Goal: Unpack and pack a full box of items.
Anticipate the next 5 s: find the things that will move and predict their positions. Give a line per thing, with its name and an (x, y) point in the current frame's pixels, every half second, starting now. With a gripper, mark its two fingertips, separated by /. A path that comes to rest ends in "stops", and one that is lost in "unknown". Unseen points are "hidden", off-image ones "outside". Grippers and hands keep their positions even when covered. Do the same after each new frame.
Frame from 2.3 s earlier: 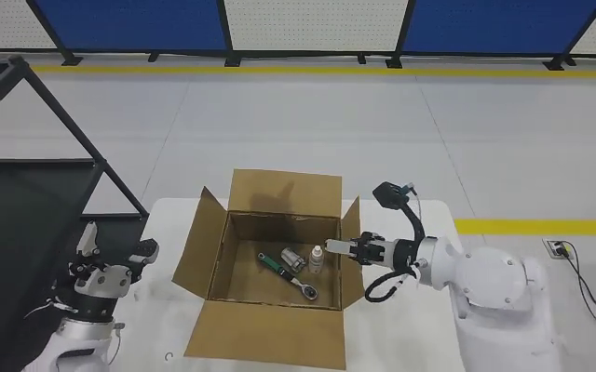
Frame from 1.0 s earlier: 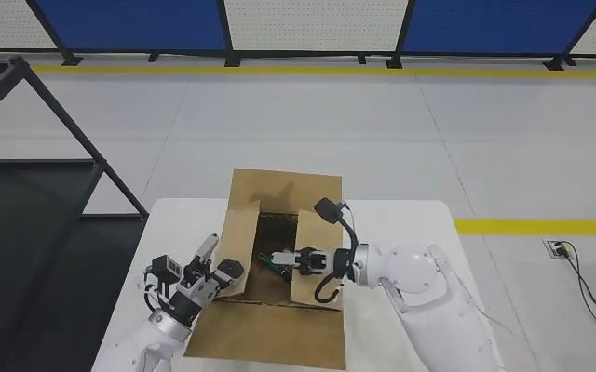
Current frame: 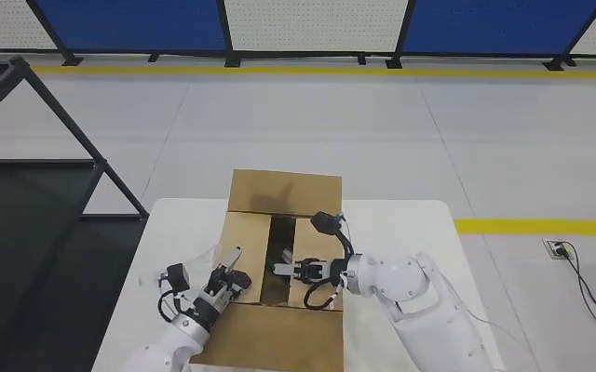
robot's left gripper: (242, 278)/(237, 248) (243, 278)/(237, 248) (236, 264)/(214, 238) (197, 251)/(140, 229) (189, 249)/(133, 225) (182, 199)/(150, 166) (188, 199)/(189, 173) (201, 202)/(205, 175) (219, 199)/(235, 178) (230, 196)/(246, 177) (231, 201)/(244, 184)
robot's right gripper: (274, 268)/(309, 270) (274, 271)/(309, 272) (271, 273)/(301, 269) (329, 326)/(346, 302) (335, 335)/(353, 309) (346, 344)/(361, 318) (356, 358)/(374, 330) (356, 355)/(373, 330) (377, 357)/(392, 339) (382, 367)/(396, 346) (375, 369)/(390, 348)

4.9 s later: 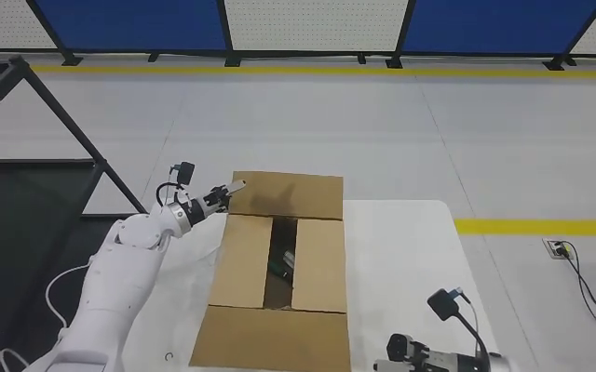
robot's left gripper: (230, 199)/(244, 181) (232, 199)/(242, 181) (234, 198)/(241, 187) (230, 203)/(239, 201) (227, 211)/(233, 211) (229, 219)/(234, 217) (231, 220)/(236, 218) (230, 219)/(232, 214) (218, 216)/(217, 207) (213, 224)/(215, 213) (199, 221)/(198, 207)
robot's right gripper: (376, 369)/(391, 348) (370, 370)/(386, 348) (375, 370)/(398, 360) outside (331, 364)/(343, 346) (321, 306)/(335, 302) (320, 280)/(343, 281) (311, 281)/(336, 277) (298, 262)/(324, 263) (287, 241)/(312, 246) (292, 234)/(315, 247)

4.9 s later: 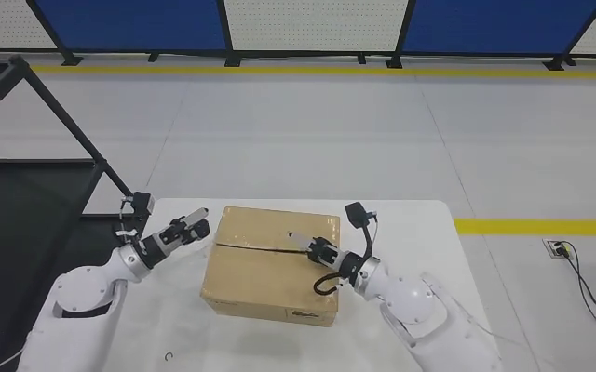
clear tape strip: (177, 260) (177, 260) (178, 260) (180, 261) (181, 262) (181, 262) (181, 262) (181, 262) (180, 259) (177, 246) (167, 228)
robot's left gripper: (205, 222)/(205, 210) (203, 225)/(211, 208) (216, 229)/(227, 212) (218, 228)/(228, 212) (183, 213)/(159, 186) (185, 225)/(152, 194) (176, 249)/(150, 223) (193, 281)/(176, 250) (198, 262)/(177, 230) (182, 245)/(153, 217) (165, 223)/(125, 200)
robot's right gripper: (291, 234)/(315, 247) (291, 232)/(314, 246) (293, 232)/(316, 245) (292, 233)/(315, 246) (298, 235)/(318, 252) (305, 235)/(326, 253) stops

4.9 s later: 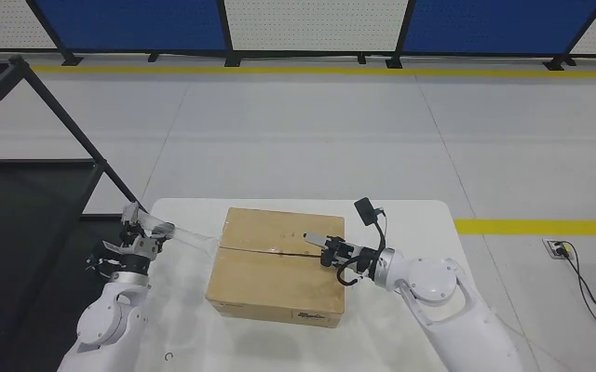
clear tape strip: (171, 231) (151, 217) (157, 211) (164, 207) (185, 208) (237, 212) (278, 256) (278, 260) stops
robot's left gripper: (169, 226)/(131, 202) (160, 218)/(114, 198) (164, 213)/(117, 194) (176, 208)/(131, 188) (190, 210)/(151, 192) (234, 219)/(210, 199) (248, 223)/(230, 204) (231, 217)/(206, 196) (205, 233)/(180, 202) (218, 237)/(208, 205) (225, 237)/(218, 205)
robot's right gripper: (305, 235)/(326, 253) (301, 238)/(321, 256) (292, 232)/(312, 251) (296, 231)/(315, 251) (298, 229)/(316, 249) (303, 233)/(318, 254) (309, 239)/(320, 262) (317, 239)/(324, 265) (318, 236)/(325, 263) (317, 239)/(325, 265) (333, 244)/(340, 273)

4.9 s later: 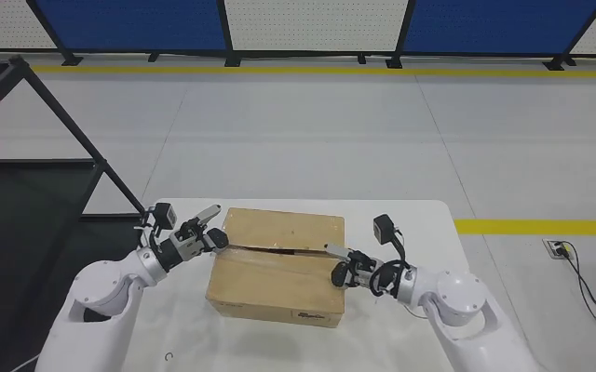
robot's left gripper: (224, 237)/(217, 205) (227, 236)/(220, 205) (228, 237)/(220, 206) (238, 243)/(233, 213) (253, 250)/(254, 223) (262, 255)/(265, 231) (239, 237)/(238, 212) (242, 245)/(243, 219) (258, 256)/(265, 234) (269, 264)/(278, 244) (284, 267)/(294, 250)
robot's right gripper: (326, 245)/(335, 274) (348, 254)/(344, 287) (331, 259)/(344, 275) (320, 260)/(336, 284) (317, 267)/(329, 295) (312, 258)/(320, 293) (311, 264)/(317, 295) (309, 269)/(314, 295) (312, 270)/(317, 296) stops

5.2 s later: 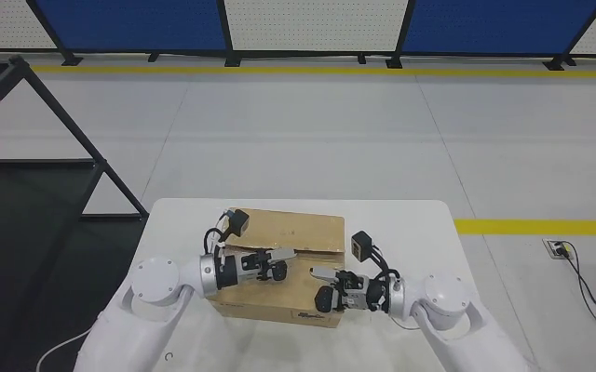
robot's left gripper: (284, 266)/(295, 250) (286, 260)/(300, 243) (297, 260)/(311, 243) (301, 263)/(314, 248) (298, 271)/(308, 256) (303, 280)/(310, 268) (287, 254)/(287, 240) (236, 216)/(218, 197) (192, 212)/(163, 186) stops
robot's right gripper: (312, 269)/(319, 301) (311, 268)/(315, 298) (321, 271)/(325, 302) (324, 277)/(327, 308) (328, 256)/(331, 292) (313, 237)/(319, 274) (313, 244)/(320, 281) (313, 244)/(323, 271) (321, 229)/(348, 247) (320, 228)/(346, 246) (314, 235)/(340, 245)

